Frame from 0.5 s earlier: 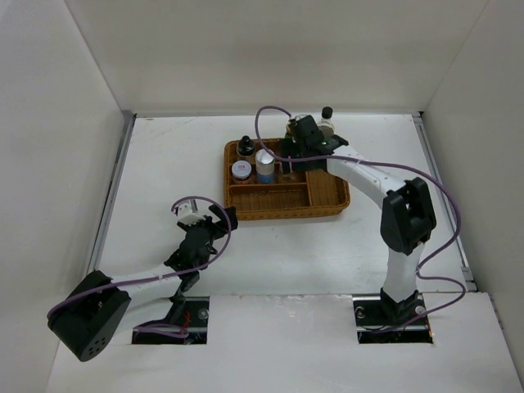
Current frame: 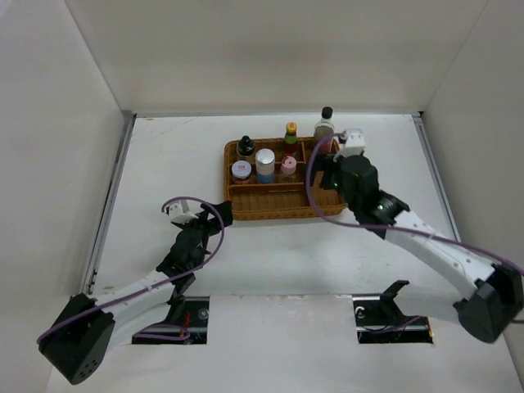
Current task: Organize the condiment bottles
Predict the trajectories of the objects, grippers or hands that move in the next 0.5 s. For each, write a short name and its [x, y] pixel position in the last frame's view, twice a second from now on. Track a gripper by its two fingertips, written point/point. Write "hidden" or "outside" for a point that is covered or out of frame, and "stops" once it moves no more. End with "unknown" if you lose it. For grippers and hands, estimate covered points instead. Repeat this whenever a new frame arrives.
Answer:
robot's left gripper: [206, 209]/[228, 200] [185, 204]/[210, 190]
robot's right gripper: [305, 165]/[332, 163] [344, 183]/[368, 192]

